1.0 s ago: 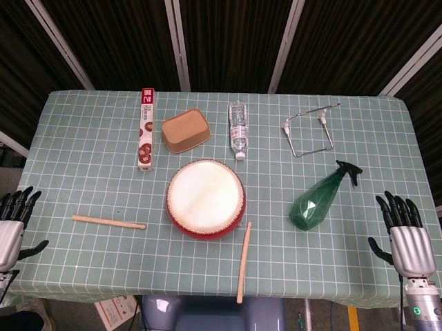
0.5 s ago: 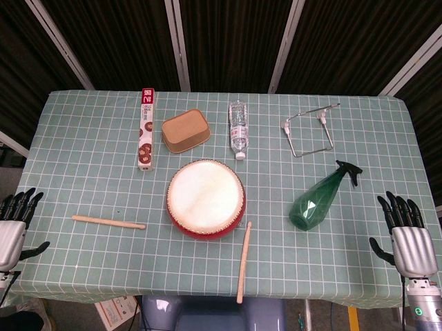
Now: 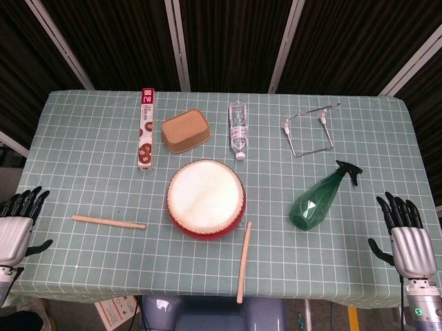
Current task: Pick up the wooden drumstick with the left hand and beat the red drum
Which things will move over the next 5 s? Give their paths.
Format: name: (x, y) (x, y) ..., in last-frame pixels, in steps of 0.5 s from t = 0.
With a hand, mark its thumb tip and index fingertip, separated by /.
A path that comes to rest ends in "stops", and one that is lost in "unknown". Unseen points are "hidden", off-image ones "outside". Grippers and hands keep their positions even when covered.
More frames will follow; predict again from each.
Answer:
wooden drumstick: (109, 222) (109, 222) (109, 222) (109, 222) (109, 222) (110, 224) (112, 227) (121, 225) (129, 212) (150, 186) (155, 188)
left robot hand: (52, 241)/(48, 192) (70, 228)/(71, 208) (79, 224)/(81, 213) (87, 224)/(88, 215) (89, 224)/(91, 215) (90, 224)/(92, 217) (91, 225)/(92, 218) (98, 222)/(99, 215) (104, 210)/(105, 202) (124, 185)/(124, 178) (131, 190)/(131, 182)

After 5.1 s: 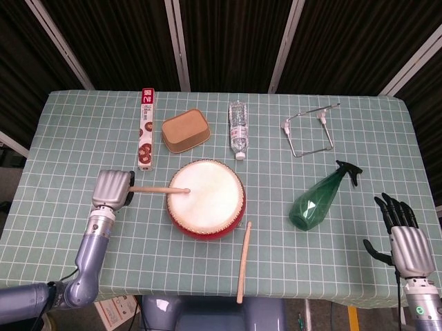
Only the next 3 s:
wooden drumstick: (155, 190) (177, 179) (169, 181) (168, 187) (146, 200) (114, 213) (110, 223)
left robot hand: (131, 192)/(132, 185) (150, 176)/(151, 168) (144, 179)/(145, 172) (144, 185)/(145, 179) (122, 197)/(123, 190) (94, 211)/(95, 204) (85, 222)/(88, 202)

